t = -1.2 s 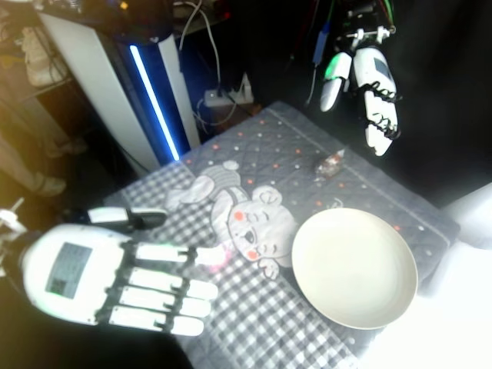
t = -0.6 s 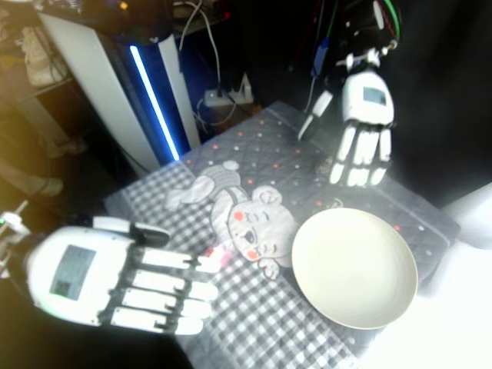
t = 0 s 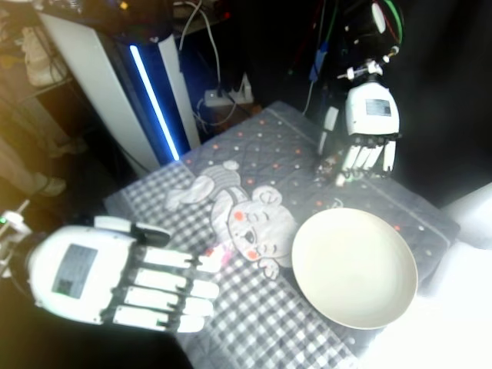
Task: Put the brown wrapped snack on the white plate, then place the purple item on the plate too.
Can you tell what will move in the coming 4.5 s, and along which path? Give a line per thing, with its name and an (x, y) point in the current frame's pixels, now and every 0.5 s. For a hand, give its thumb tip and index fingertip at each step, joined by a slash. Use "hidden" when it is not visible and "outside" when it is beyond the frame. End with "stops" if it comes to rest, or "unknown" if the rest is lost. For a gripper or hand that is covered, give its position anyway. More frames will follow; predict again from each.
brown wrapped snack: (330, 165) (344, 171) (354, 204) (365, 236) (375, 268) (375, 268) (375, 268) (375, 268) hidden hidden
left robot hand: (169, 238)/(220, 265) (172, 236)/(222, 262) (176, 233)/(228, 257) (179, 231)/(233, 251) (183, 228)/(239, 246) (205, 244)/(233, 252) (209, 248)/(226, 253) (230, 249)/(251, 255) (269, 232)/(320, 241) (311, 212)/(397, 223)
right robot hand: (319, 159)/(340, 183) (337, 165)/(356, 181) (324, 150)/(355, 171) (312, 136)/(354, 161) (300, 122)/(354, 151) (300, 115)/(356, 145) (301, 115)/(358, 141) (298, 118)/(354, 145) (296, 112)/(353, 138) (293, 105)/(353, 128)

